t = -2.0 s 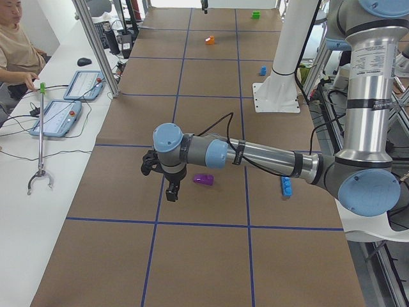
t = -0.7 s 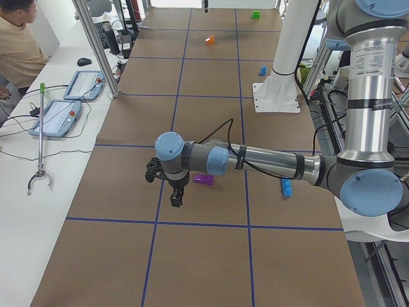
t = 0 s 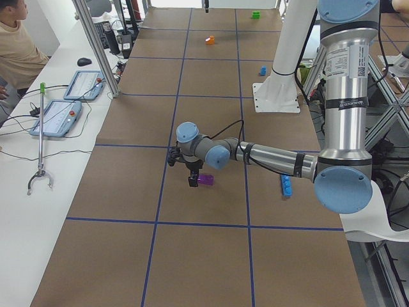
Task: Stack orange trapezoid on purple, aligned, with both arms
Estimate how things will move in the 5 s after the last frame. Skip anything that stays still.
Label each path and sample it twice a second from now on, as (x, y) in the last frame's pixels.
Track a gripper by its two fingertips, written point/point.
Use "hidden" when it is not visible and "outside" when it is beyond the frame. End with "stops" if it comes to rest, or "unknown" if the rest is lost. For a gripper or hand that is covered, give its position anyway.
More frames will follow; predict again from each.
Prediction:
purple trapezoid block: (203, 179) (203, 178) (203, 177) (201, 144) (205, 106) (205, 100) (204, 96) stops
left gripper: (193, 187)/(194, 184) (198, 184)/(199, 180) (204, 181)/(204, 177) (203, 147)/(204, 144) (208, 110)/(207, 106) (209, 103)/(207, 100) (208, 99)/(206, 96) (207, 95)/(205, 92) (208, 96)/(206, 93) (207, 94)/(206, 91) (204, 88)/(203, 85)
right gripper: (207, 13)/(206, 12) (207, 13)/(207, 12) (208, 13)/(207, 12) (208, 16)/(207, 15) (208, 21)/(207, 19) (208, 23)/(207, 22) (208, 25)/(207, 24) (208, 27)/(208, 25) (209, 29)/(208, 27) (210, 32)/(209, 31) (211, 38)/(210, 36)

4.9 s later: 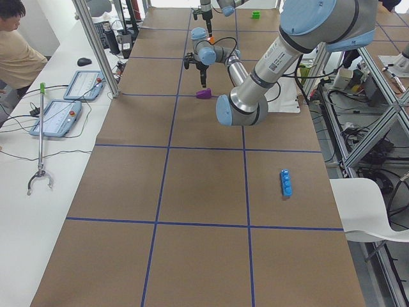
left gripper: (204, 88)/(203, 85) (204, 87)/(203, 85) (203, 87)/(203, 84) (203, 87)/(202, 84) (203, 99)/(203, 96) (204, 115)/(204, 112) (204, 124)/(204, 121) (204, 131)/(204, 128) stops
right gripper: (211, 37)/(210, 35) (211, 40)/(210, 38) (211, 42)/(210, 40) (211, 42)/(210, 40) (209, 48)/(208, 46) (207, 57)/(206, 55) (209, 69)/(208, 67) (212, 82)/(211, 80) (212, 84)/(211, 82) stops

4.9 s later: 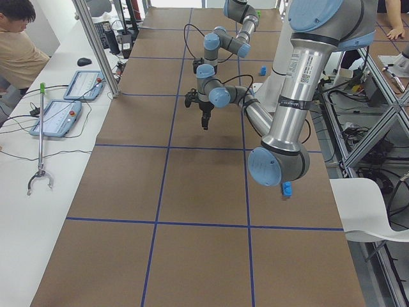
left gripper: (205, 130)/(205, 127) (205, 130)/(205, 127) (205, 130)/(205, 127) (206, 129)/(206, 127) (206, 129)/(206, 127) (205, 129)/(205, 127) (199, 136)/(200, 133) (191, 154)/(192, 151) (184, 177)/(185, 174) (181, 189)/(182, 186) (179, 189)/(180, 186)
right gripper: (210, 86)/(210, 84) (210, 87)/(209, 84) (210, 88)/(209, 85) (209, 87)/(209, 84) (209, 82)/(208, 80) (206, 62)/(205, 59) (203, 46)/(202, 44) (201, 27)/(201, 26) (202, 12)/(201, 11) (204, 9)/(203, 8) (205, 9)/(204, 8)

